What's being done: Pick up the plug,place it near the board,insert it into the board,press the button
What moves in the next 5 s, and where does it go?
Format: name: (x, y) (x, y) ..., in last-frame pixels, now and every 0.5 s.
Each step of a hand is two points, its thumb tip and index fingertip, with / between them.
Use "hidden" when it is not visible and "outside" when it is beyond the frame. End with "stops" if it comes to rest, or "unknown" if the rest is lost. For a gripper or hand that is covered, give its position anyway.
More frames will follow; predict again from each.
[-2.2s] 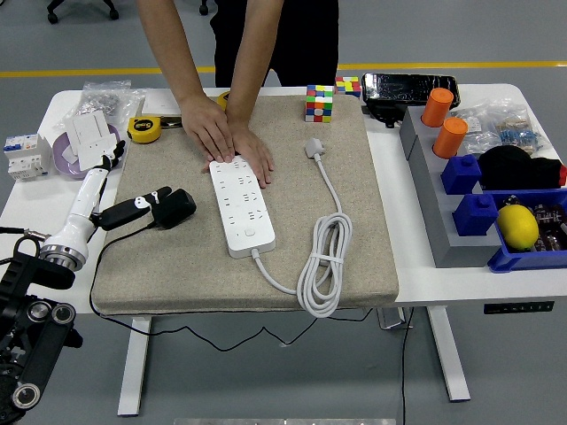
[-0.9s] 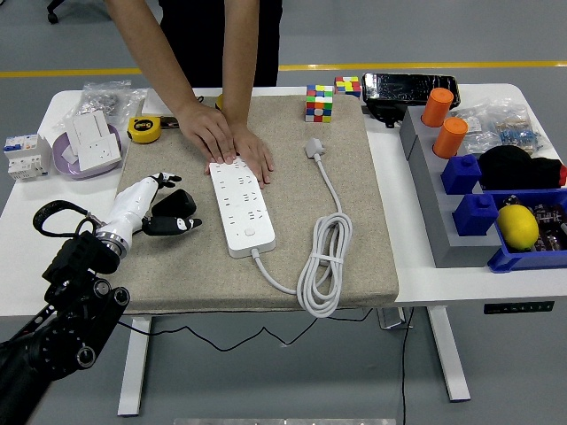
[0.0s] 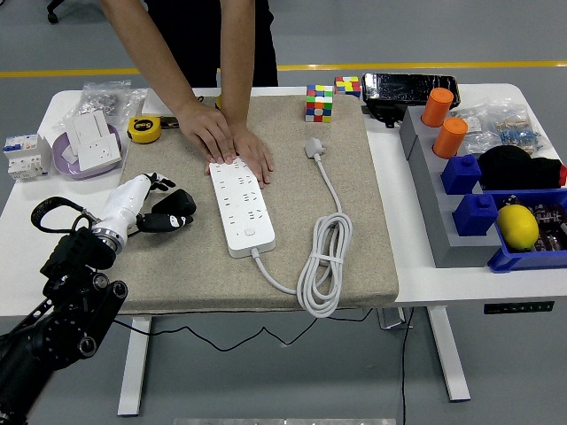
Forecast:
black power adapter plug: (174, 208) (174, 208) (174, 208) (174, 208) (176, 204) (180, 187) (207, 178) (219, 188) (217, 191) stops
white and black robot hand: (191, 220)/(175, 185) (189, 221)/(171, 194) (189, 220)/(171, 194) (188, 220)/(170, 195) (191, 216)/(172, 191) (195, 200)/(176, 174) (220, 193)/(206, 163) (230, 205)/(218, 173) (228, 208)/(217, 176) stops

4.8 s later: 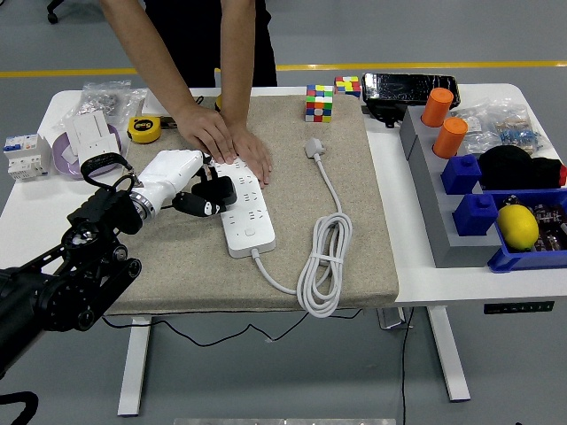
white and black robot hand: (225, 209)/(215, 177) (223, 211)/(214, 179) (221, 213)/(213, 182) (221, 215)/(213, 183) (223, 215)/(216, 183) (223, 215)/(216, 183) (221, 215)/(223, 175) (220, 217)/(225, 173) (216, 215)/(221, 169) (222, 194)/(208, 138) (222, 182)/(219, 169)

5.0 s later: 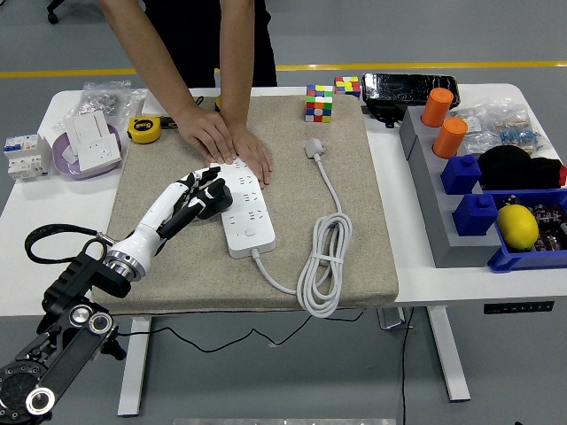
white and black robot hand: (222, 182)/(219, 169) (232, 202)/(219, 184) (243, 209)/(225, 185) (254, 211)/(235, 184) (263, 215)/(244, 185) (271, 222)/(252, 189) (276, 227)/(257, 193) (277, 223)/(258, 188) (286, 198)/(267, 157) (265, 220)/(259, 172) (251, 244)/(261, 218)

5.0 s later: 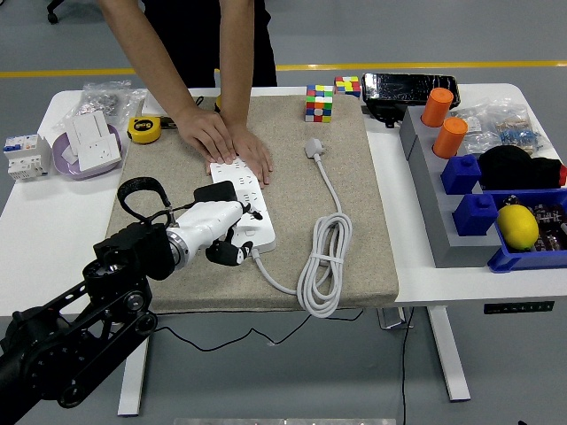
white and black robot hand: (251, 244)/(261, 218) (242, 250)/(252, 228) (240, 252)/(251, 232) (238, 252)/(251, 233) (234, 242)/(245, 226) (238, 197)/(248, 180) (224, 154)/(218, 123) (214, 153)/(199, 115) (256, 217)/(240, 156) (242, 242)/(254, 208) (236, 251)/(251, 223)

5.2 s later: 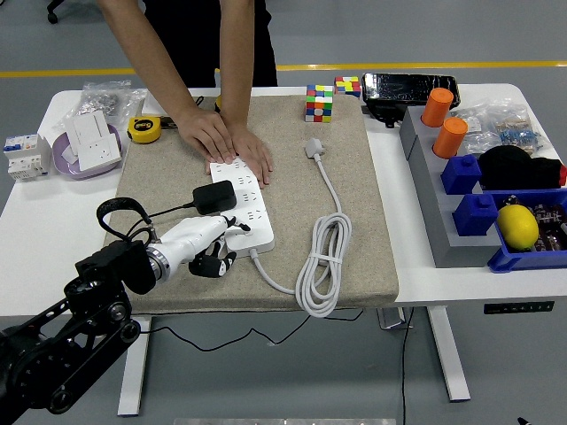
white and black robot hand: (234, 254)/(249, 229) (235, 256)/(249, 232) (233, 256)/(248, 234) (232, 254)/(247, 233) (231, 251)/(245, 231) (202, 198)/(212, 165) (144, 145)/(133, 124) (88, 123)/(82, 111) (82, 121)/(75, 112) (78, 124)/(73, 114) (87, 133)/(75, 118)
human hand on the left: (230, 144)/(229, 162) (230, 144)/(229, 162) (230, 144)/(229, 162) (230, 144)/(229, 162) (230, 144)/(229, 162) (229, 152)/(230, 172) (225, 181)/(232, 209) (227, 181)/(234, 202) (227, 181)/(235, 201) (226, 180)/(234, 201) (231, 164)/(237, 186)

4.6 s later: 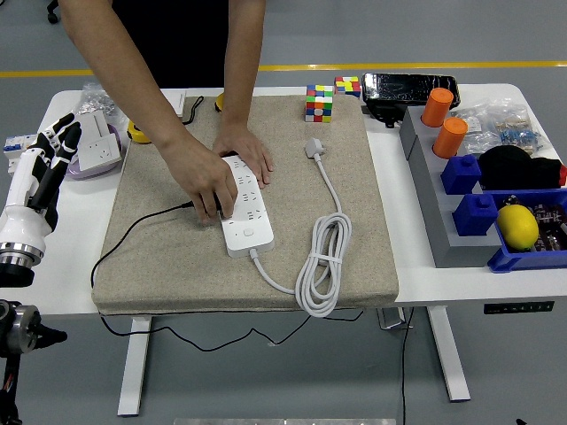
white and black robot hand: (78, 125)/(73, 115) (90, 135)/(76, 119) (112, 147)/(88, 122) (176, 172)/(142, 129) (227, 203)/(202, 155) (239, 219)/(226, 166) (233, 217)/(228, 164) (231, 215)/(224, 169) (226, 216)/(218, 177) (223, 214)/(214, 183) (222, 211)/(213, 183)
human hand on the left: (226, 180)/(234, 201) (232, 161)/(237, 183) (235, 143)/(239, 166) (227, 136)/(233, 155) stops

